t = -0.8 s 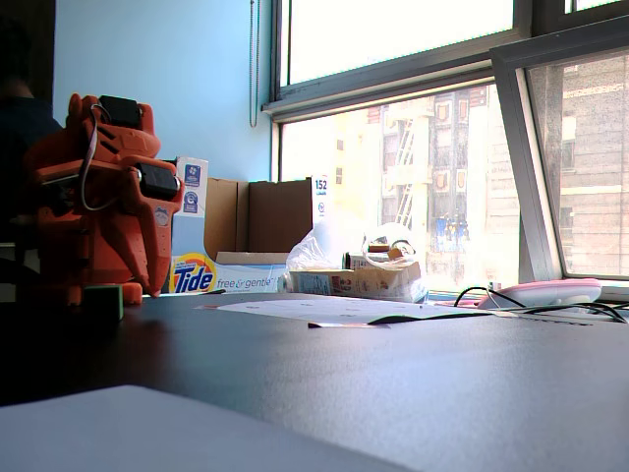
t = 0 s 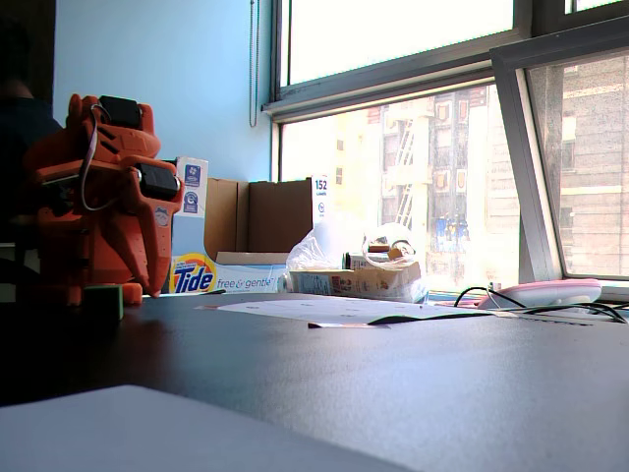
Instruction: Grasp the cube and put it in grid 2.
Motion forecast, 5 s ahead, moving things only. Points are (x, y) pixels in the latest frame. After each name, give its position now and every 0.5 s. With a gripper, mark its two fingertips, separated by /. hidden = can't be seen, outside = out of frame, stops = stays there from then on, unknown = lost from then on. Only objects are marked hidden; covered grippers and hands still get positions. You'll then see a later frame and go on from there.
green cube: (103, 304) (103, 304) (103, 304) (103, 304) (103, 304) (103, 304) (103, 304) (103, 302) (121, 270) (150, 219) (266, 189)
orange robot gripper: (148, 291)/(155, 296) (147, 287)/(155, 293) (146, 284)/(155, 290) (140, 266)/(156, 258) (115, 257)/(131, 231) (99, 277)/(107, 252) (97, 299)/(101, 280) (94, 305)/(95, 297) (106, 274)/(111, 273) (128, 220)/(143, 221) (245, 194)/(272, 191)

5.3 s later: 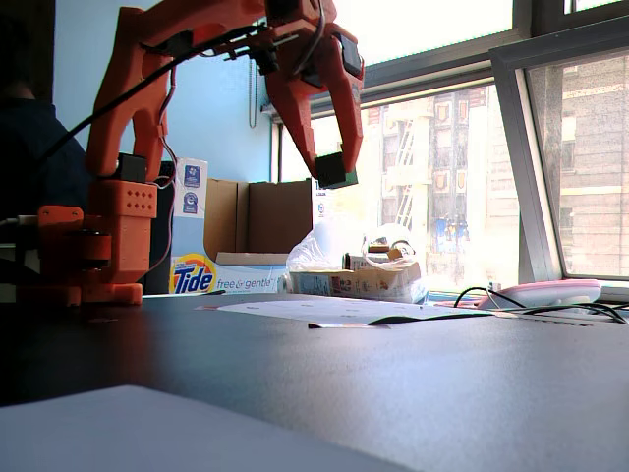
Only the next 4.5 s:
green cube: (336, 171) (375, 212) (382, 260) (385, 287) (389, 301) stops
orange robot gripper: (316, 178)/(349, 172) (356, 218)/(389, 214) (363, 265)/(396, 264) (367, 291)/(400, 293) (369, 303)/(405, 306) (370, 280)/(419, 280) (340, 183)/(418, 152) (219, 100)/(280, 31) (192, 189)/(242, 134) (166, 277)/(203, 238)

